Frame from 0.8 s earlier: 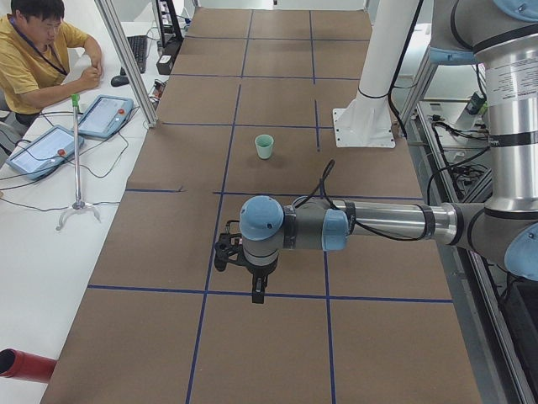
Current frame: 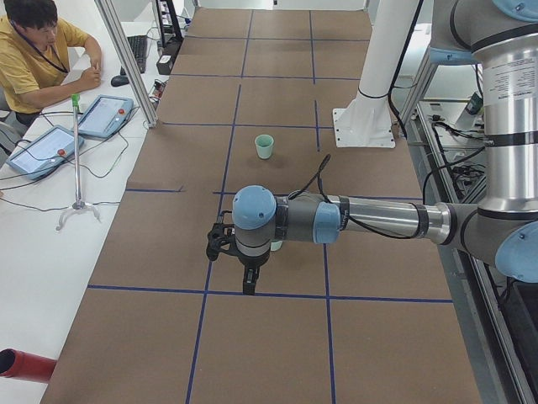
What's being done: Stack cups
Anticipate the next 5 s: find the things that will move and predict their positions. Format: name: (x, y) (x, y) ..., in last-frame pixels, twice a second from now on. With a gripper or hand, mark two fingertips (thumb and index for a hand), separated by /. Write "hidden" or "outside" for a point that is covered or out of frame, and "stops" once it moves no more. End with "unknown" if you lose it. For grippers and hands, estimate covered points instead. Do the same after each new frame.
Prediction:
mint green cup: (274, 239) (274, 239) (274, 239) (274, 239) (274, 239) (262, 220) (249, 199) (246, 171) (250, 140) (255, 139) (259, 139)
robot gripper: (249, 294)/(251, 281) (256, 275)/(258, 263) (263, 261)/(264, 250) (268, 256)/(269, 247) (274, 252)/(274, 243) (264, 229)/(264, 222) (254, 206)/(253, 200) (251, 175)/(251, 170) (255, 143)/(256, 138) (259, 139)/(260, 136) (263, 136)/(265, 133)
hand on the left: (95, 72)/(99, 77) (95, 72)/(99, 77) (95, 72)/(99, 77) (95, 72)/(99, 77) (95, 72)/(99, 77) (91, 64)/(95, 70) (87, 57)/(91, 62) (73, 42)/(74, 42) (55, 25)/(50, 15) stops

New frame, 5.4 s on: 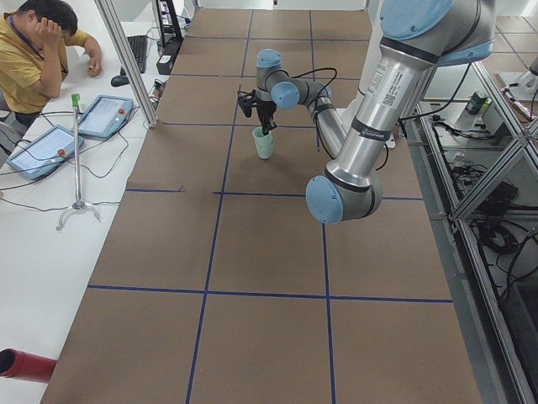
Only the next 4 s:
robot gripper: (266, 134)/(268, 131) (268, 138)/(271, 134) (261, 176)/(265, 170) (249, 233)/(253, 225) (243, 285)/(247, 274) (257, 315)/(261, 301) stops

